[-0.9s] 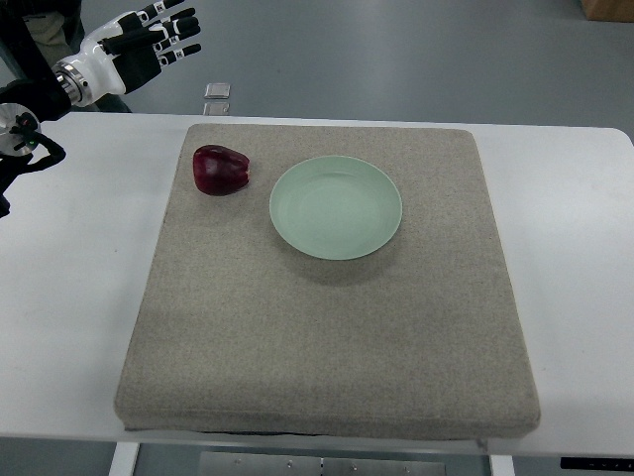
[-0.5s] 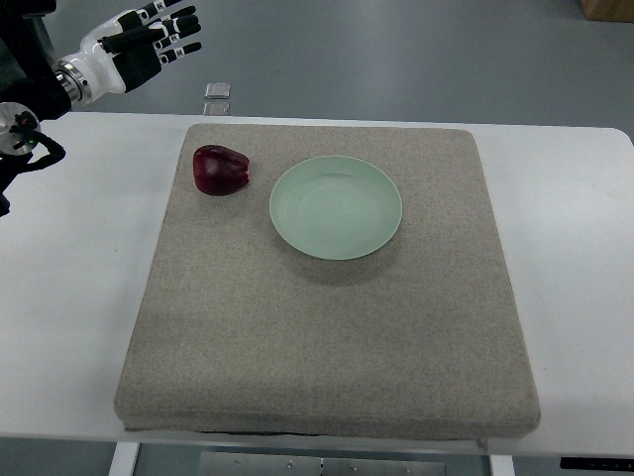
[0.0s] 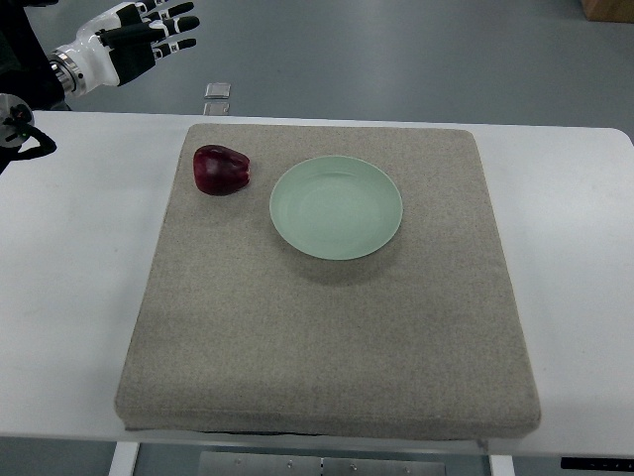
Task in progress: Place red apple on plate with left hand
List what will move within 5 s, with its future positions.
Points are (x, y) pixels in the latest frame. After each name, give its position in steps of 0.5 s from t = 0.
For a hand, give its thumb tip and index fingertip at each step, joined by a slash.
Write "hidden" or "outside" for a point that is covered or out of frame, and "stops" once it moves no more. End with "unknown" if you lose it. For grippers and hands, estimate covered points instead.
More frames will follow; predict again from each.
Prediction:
dark red apple: (221, 170) (221, 170) (221, 170) (220, 170) (217, 164) (249, 163) (306, 169) (338, 186) stops
black and white robot hand: (197, 21)/(176, 0) (219, 120)/(231, 53) (209, 167)/(237, 107) (213, 193)/(243, 146) (220, 191)/(243, 153) (253, 189)/(276, 154) (309, 195)/(334, 160) (339, 214)/(365, 177) (332, 221)/(376, 160) (348, 161)/(362, 90) (274, 71)/(263, 17)

